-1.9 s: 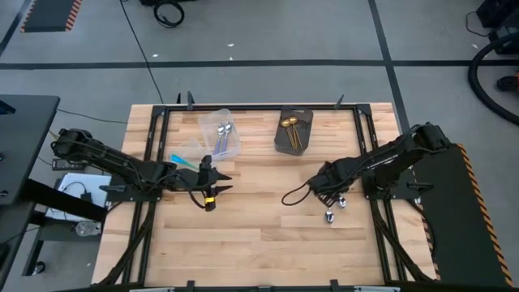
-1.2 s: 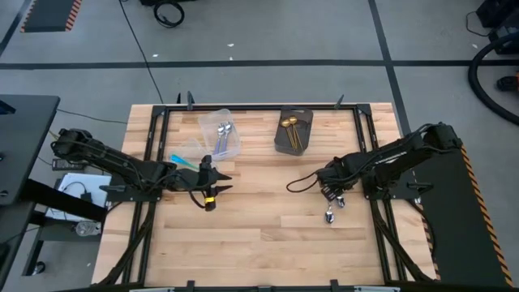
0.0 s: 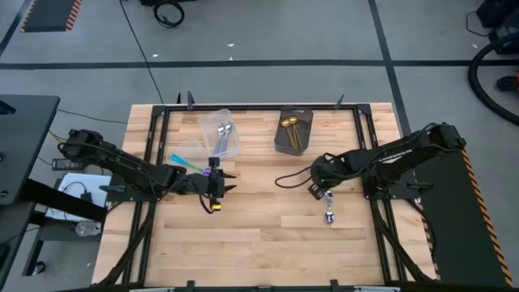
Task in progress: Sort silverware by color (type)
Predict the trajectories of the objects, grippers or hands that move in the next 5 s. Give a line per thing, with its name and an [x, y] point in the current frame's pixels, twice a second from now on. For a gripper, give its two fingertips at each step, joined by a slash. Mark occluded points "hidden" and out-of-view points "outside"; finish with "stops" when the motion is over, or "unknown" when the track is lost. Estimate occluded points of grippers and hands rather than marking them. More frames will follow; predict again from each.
silver spoon with lavender handle: [320, 185] [297, 184] [290, 186] [287, 190] [285, 193] [283, 193] [277, 184] [266, 161] [254, 138] [238, 134] [225, 135]
robot's left gripper: [236, 178]/[237, 186] [245, 171]/[245, 182] [268, 174]/[266, 182] [280, 177]/[274, 182] [281, 178]/[277, 182] [279, 182]/[278, 183] [267, 182]/[266, 183] [255, 165]/[255, 167] [240, 140]/[241, 142] [230, 141]/[231, 142] [219, 146]/[221, 147]
robot's right gripper: [320, 185]/[321, 183] [292, 184]/[293, 183] [289, 188]/[289, 187] [285, 194]/[285, 193] [283, 193]/[283, 192] [281, 191]/[283, 189] [282, 175]/[285, 167] [287, 174]/[291, 166] [288, 179]/[292, 170] [286, 182]/[290, 173] [286, 184]/[289, 175]

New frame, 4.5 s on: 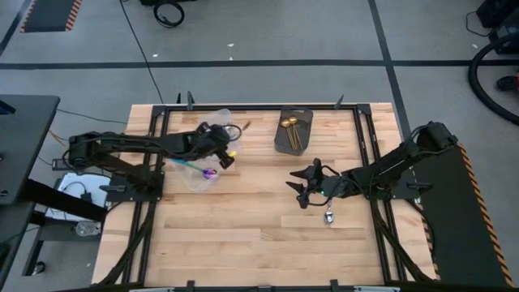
silver spoon with lavender handle: [238, 134] [225, 135] [222, 138] [219, 138] [219, 129] [219, 133] [219, 139] stops
robot's left gripper: [230, 141]/[231, 142] [219, 146]/[221, 147] [217, 145]/[218, 146] [209, 149]/[211, 149] [216, 139]/[218, 139] [219, 142]/[220, 142] [218, 144]/[224, 146] [232, 150]/[236, 158] [237, 173]/[239, 182] [238, 175]/[239, 184] [238, 169]/[241, 178]
robot's right gripper: [286, 182]/[290, 173] [286, 184]/[289, 175] [286, 186]/[288, 176] [286, 187]/[288, 177] [286, 188]/[288, 177] [286, 188]/[287, 178] [286, 189]/[288, 178] [289, 190]/[292, 181] [302, 191]/[307, 184] [319, 195]/[325, 189] [324, 198]/[331, 193]

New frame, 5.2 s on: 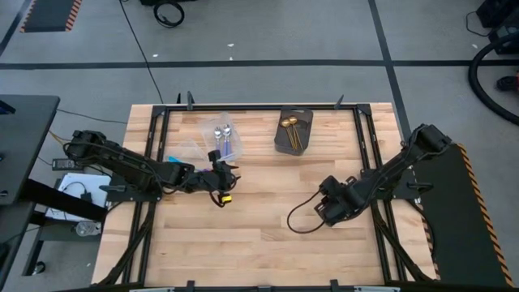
silver spoon with lavender handle: hidden hidden hidden hidden [319, 203] [299, 204] [294, 206] [297, 207] [298, 207] [298, 209] [288, 203]
robot's left gripper: [238, 168]/[241, 177] [239, 168]/[241, 177] [239, 169]/[241, 178] [241, 175]/[242, 184] [243, 178]/[244, 187] [250, 181]/[250, 190] [251, 184]/[252, 193] [250, 184]/[252, 193] [250, 189]/[250, 199] [250, 191]/[250, 200] [251, 187]/[251, 196]
robot's right gripper: [326, 199]/[333, 193] [331, 204]/[339, 198] [327, 206]/[335, 201] [329, 207]/[332, 205] [322, 206]/[323, 205] [308, 203]/[308, 202] [300, 201]/[302, 198] [302, 214]/[305, 206] [307, 213]/[307, 211] [306, 212]/[306, 212] [297, 206]/[297, 206]

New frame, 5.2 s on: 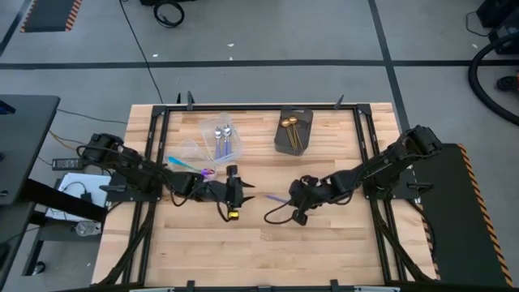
silver spoon with lavender handle: [284, 201] [284, 200] [282, 198] [280, 196] [275, 191] [259, 173] [242, 155] [234, 147] [228, 142] stops
robot's left gripper: [254, 187]/[254, 196] [269, 192]/[269, 202] [269, 194]/[269, 201] [272, 196]/[272, 198] [268, 192]/[268, 194] [252, 179]/[252, 181] [234, 161]/[235, 162] [211, 150]/[213, 152] [210, 141]/[212, 142] [216, 138]/[217, 140] [222, 138]/[228, 148]
robot's right gripper: [291, 204]/[291, 204] [286, 200]/[286, 200] [285, 198]/[285, 198] [285, 198]/[285, 198] [284, 194]/[285, 185] [286, 192]/[290, 181] [279, 196]/[282, 186] [280, 195]/[284, 185] [278, 197]/[282, 186] [278, 199]/[281, 188] [278, 202]/[281, 191]

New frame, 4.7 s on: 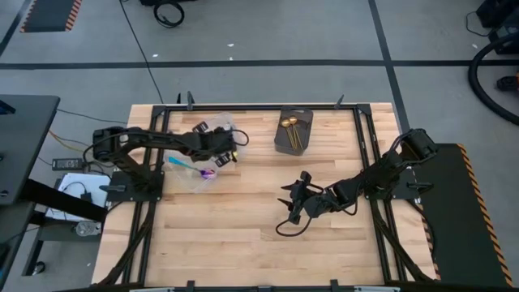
robot's left gripper: [216, 138]/[218, 142] [229, 139]/[234, 150] [226, 146]/[231, 158] [218, 156]/[220, 169] [208, 164]/[208, 176] [202, 174]/[200, 183] stops
robot's right gripper: [278, 199]/[281, 188] [280, 200]/[283, 189] [291, 188]/[295, 177] [309, 178]/[310, 169] [321, 171]/[320, 163] [326, 168]/[325, 162] stops

